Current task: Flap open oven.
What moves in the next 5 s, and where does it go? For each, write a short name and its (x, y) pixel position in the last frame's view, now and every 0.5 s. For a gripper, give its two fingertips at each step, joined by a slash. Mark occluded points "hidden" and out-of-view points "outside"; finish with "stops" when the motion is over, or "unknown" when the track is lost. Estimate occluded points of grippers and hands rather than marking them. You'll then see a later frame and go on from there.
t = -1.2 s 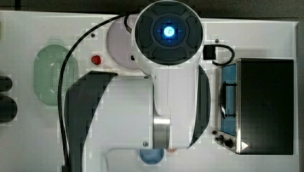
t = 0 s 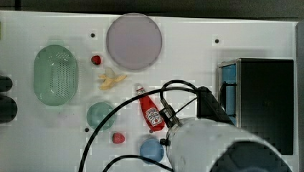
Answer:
blue toaster oven door: (228, 100) (228, 100) (228, 100) (228, 100) (228, 100) (228, 100) (227, 100) (222, 100) (212, 99) (203, 98) (201, 98)
gripper: (180, 136)/(173, 125) (201, 135)/(193, 127) (240, 127)/(231, 122) (251, 108)/(242, 106) (245, 101)/(236, 100) (237, 100)/(229, 100) (237, 102)/(229, 102) (223, 101)/(215, 101) (202, 99)/(195, 100) (187, 102)/(181, 103) (184, 100)/(178, 99)

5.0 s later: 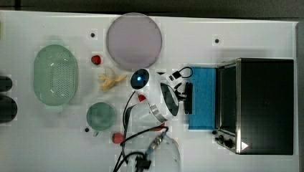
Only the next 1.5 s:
gripper: (183, 99)/(177, 98) (171, 80)/(164, 75) (179, 92)/(171, 83) (183, 97)/(174, 88)

